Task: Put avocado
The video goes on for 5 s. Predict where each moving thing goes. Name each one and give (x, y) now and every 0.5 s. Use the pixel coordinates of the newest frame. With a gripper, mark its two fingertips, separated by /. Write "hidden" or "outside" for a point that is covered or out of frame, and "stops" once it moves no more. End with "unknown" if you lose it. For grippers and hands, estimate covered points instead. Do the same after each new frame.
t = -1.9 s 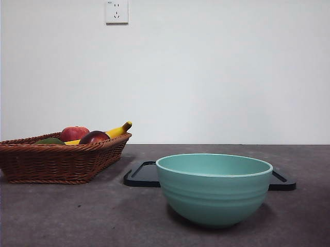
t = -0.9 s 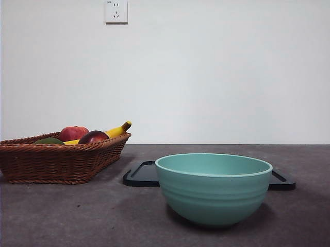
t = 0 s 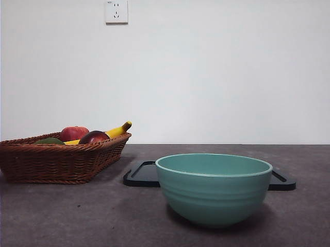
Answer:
green avocado: (49, 153) (49, 153) (49, 153) (49, 153) (49, 153) (49, 153) (49, 153) (49, 153) (47, 153) (42, 137) (91, 98)
left gripper: outside outside outside outside outside outside (21, 122)/(73, 116) (29, 156)/(76, 154) (27, 166)/(68, 164) (27, 144)/(65, 147) (75, 103)/(120, 107)

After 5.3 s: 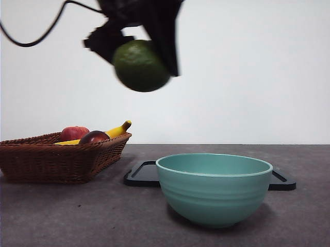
green avocado: (142, 66) (203, 123) (204, 172) (208, 183) (211, 188) stops
left gripper: (124, 74)/(176, 76) (185, 130)/(243, 137) (189, 178)/(242, 192) (191, 185)/(249, 196) (190, 156)/(251, 155) (187, 114)/(247, 99) outside outside outside outside outside

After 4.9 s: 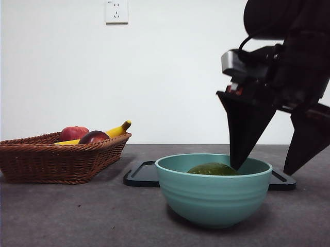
green avocado: (212, 188) (218, 185) (196, 131) (196, 153) (198, 156) stops
teal bowl: (214, 189) (221, 188) (197, 132) (198, 154) (199, 158) stops
right gripper: (234, 169)/(287, 174) (250, 182)/(258, 179) (225, 124)/(230, 124) (223, 144)/(230, 144) (215, 100)/(260, 101) outside outside outside outside outside outside

